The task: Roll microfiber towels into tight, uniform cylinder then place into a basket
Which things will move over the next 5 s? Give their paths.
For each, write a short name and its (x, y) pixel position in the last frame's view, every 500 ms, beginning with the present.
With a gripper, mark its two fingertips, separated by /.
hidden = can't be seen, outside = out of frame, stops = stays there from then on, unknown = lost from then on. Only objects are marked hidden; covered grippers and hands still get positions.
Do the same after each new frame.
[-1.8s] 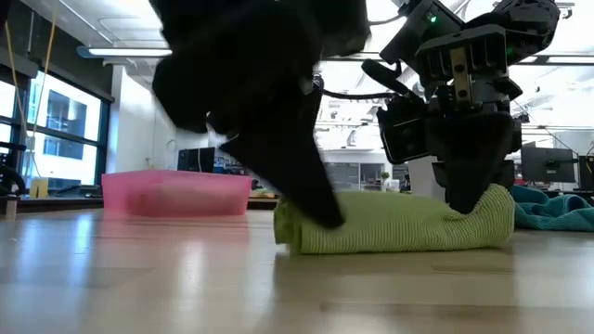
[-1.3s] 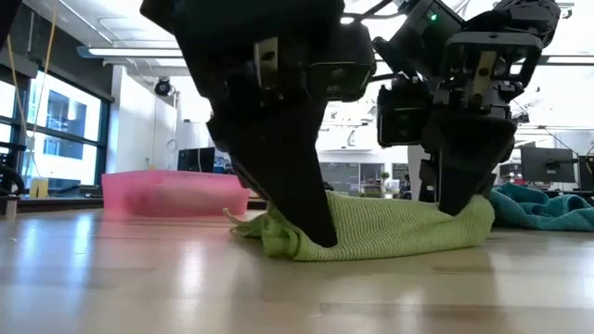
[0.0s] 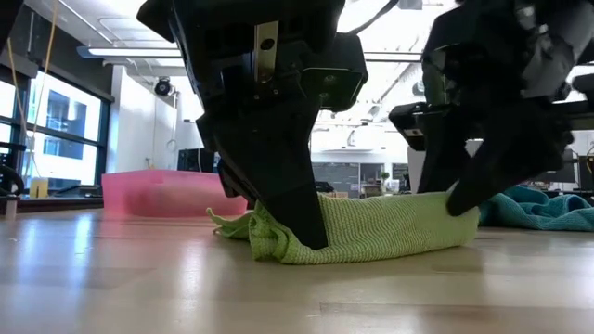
green microfiber towel: (357, 227) (354, 228) (350, 230) (343, 230) (334, 231) (343, 229) (352, 206) (372, 220) (408, 220) (403, 221) (412, 231)
robot's left gripper: (317, 240)/(319, 239) (318, 239)/(320, 238) (322, 238)/(324, 237) (321, 239)/(323, 238) (314, 241)/(315, 240) (301, 227)/(302, 225) (271, 161)/(271, 158) (270, 191)/(268, 186) (313, 127)/(315, 110) (338, 160)/(340, 157) (339, 238)/(348, 254)
robot's right gripper: (447, 210)/(422, 205) (451, 128)/(426, 134) (459, 231)/(436, 228) (458, 234)/(420, 224) (443, 243)/(410, 231) (454, 266)/(452, 266) (476, 247)/(475, 248) (481, 250)/(480, 251) (517, 242)/(517, 244) (505, 234)/(505, 236) (504, 230)/(503, 232)

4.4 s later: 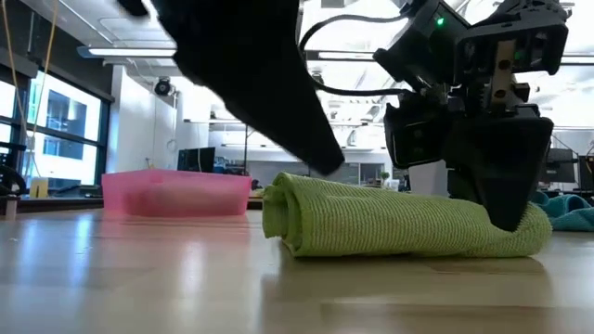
green microfiber towel: (401, 219) (410, 230) (418, 237) (420, 240) (413, 235) (415, 237) (420, 235) (420, 236) (410, 239) (402, 235) (399, 230)
robot's left gripper: (340, 139)/(345, 129) (338, 222)/(343, 237) (320, 275)/(327, 276) (289, 282)/(289, 280) (322, 240)/(323, 238) (333, 235)/(334, 232) (340, 233)/(341, 230) (343, 232)/(344, 229) (345, 228)/(346, 226) (345, 202)/(347, 196) (258, 198)/(258, 182)
robot's right gripper: (505, 235)/(505, 236) (504, 231)/(503, 232) (517, 211)/(505, 232) (508, 122)/(467, 133) outside/(542, 99) (531, 228)/(484, 207) outside/(528, 133) outside/(490, 206) (542, 270)/(467, 246) (502, 275)/(497, 273) (539, 293)/(538, 293)

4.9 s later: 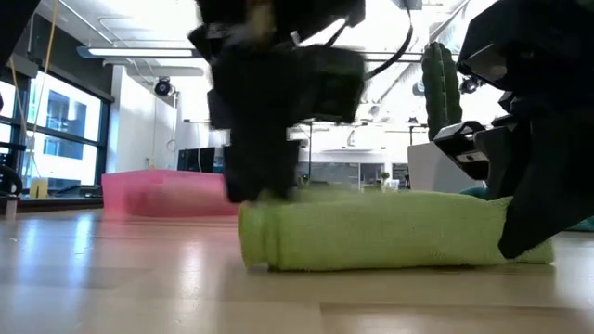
green microfiber towel: (395, 231) (416, 226) (425, 226) (434, 228) (438, 224) (439, 226) (439, 230) (439, 233) (433, 227) (465, 219) (460, 215)
robot's left gripper: (297, 194)/(300, 173) (258, 140)/(256, 134) (300, 167)/(291, 174) (336, 182)/(333, 198) (372, 154)/(379, 163) (336, 157)/(336, 171) (347, 190)/(340, 224) (319, 250)/(319, 258) (239, 283)/(237, 281) (377, 237)/(383, 232) (391, 226)/(397, 221)
robot's right gripper: (520, 286)/(518, 285) (557, 297)/(556, 297) (536, 284)/(536, 285) (526, 268)/(525, 268) (524, 267)/(524, 268) (522, 265)/(522, 267) (522, 262)/(521, 264) (529, 261)/(525, 265) (588, 145)/(528, 169) outside (587, 155)/(546, 148)

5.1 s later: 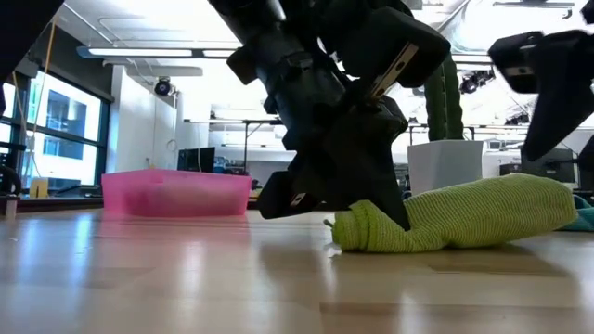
green microfiber towel: (457, 214) (447, 224) (447, 224) (449, 225) (442, 216) (401, 215) (405, 216) (425, 221) (425, 227) (425, 234) (416, 238)
robot's left gripper: (392, 226)/(398, 221) (412, 214)/(419, 208) (413, 202)/(420, 194) (410, 215)/(424, 192) (318, 174)/(322, 167) (292, 118)/(277, 113) (348, 108)/(360, 83) (376, 180)/(404, 163) (373, 270)/(408, 267) (367, 283)/(397, 271) (373, 276)/(403, 264)
robot's right gripper: (579, 163)/(530, 154) (533, 237)/(491, 216) (524, 255)/(520, 252) (528, 258)/(526, 256) (533, 245)/(532, 245) (482, 236)/(482, 236) (542, 242)/(542, 242) (562, 251)/(562, 251) (569, 214)/(538, 237) (571, 115)/(511, 121) outside/(529, 225)

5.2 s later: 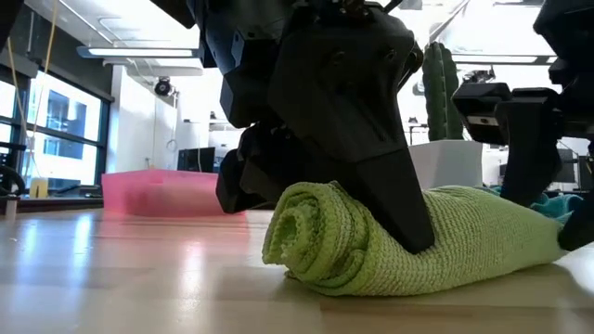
green microfiber towel: (410, 238) (399, 239) (385, 234) (372, 223) (376, 218) (380, 214) (391, 217) (398, 222) (356, 178) (303, 122) (245, 63)
robot's left gripper: (373, 277)/(403, 264) (372, 278)/(403, 264) (378, 266)/(407, 246) (268, 212)/(274, 212) (221, 177)/(201, 190) (333, 66)/(345, 55) (389, 145)/(417, 137) (394, 219)/(423, 235) (384, 242)/(387, 244) (296, 165)/(297, 165) (250, 56)/(250, 56)
robot's right gripper: (557, 242)/(502, 222) (538, 238)/(458, 215) (506, 272)/(463, 258) (496, 273)/(491, 272) (512, 262)/(511, 263) (492, 244)/(492, 245) (513, 240)/(513, 245) (511, 235)/(510, 240) (518, 176)/(502, 207) (485, 101)/(470, 122) (481, 100)/(468, 117)

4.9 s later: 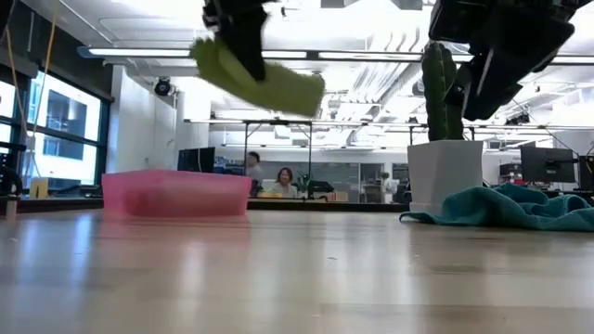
green microfiber towel: (260, 78) (213, 106) (174, 161) (173, 177) (176, 191) stops
robot's left gripper: (262, 69)/(263, 69) (190, 83)/(191, 84) (177, 152)/(178, 152) (165, 186)/(165, 186) (173, 195)/(175, 197) (161, 186)/(171, 195) (164, 167)/(172, 176) (209, 143)/(219, 144) (258, 74)/(268, 52) outside outside
robot's right gripper: (481, 98)/(468, 115) (471, 106)/(461, 121) (460, 105)/(453, 120) (455, 107)/(448, 121) (455, 107)/(448, 121) (455, 107)/(449, 121) (459, 111)/(452, 125) (533, 143)/(522, 155) (543, 174)/(536, 177) (553, 205)/(559, 204) (521, 225)/(531, 224)

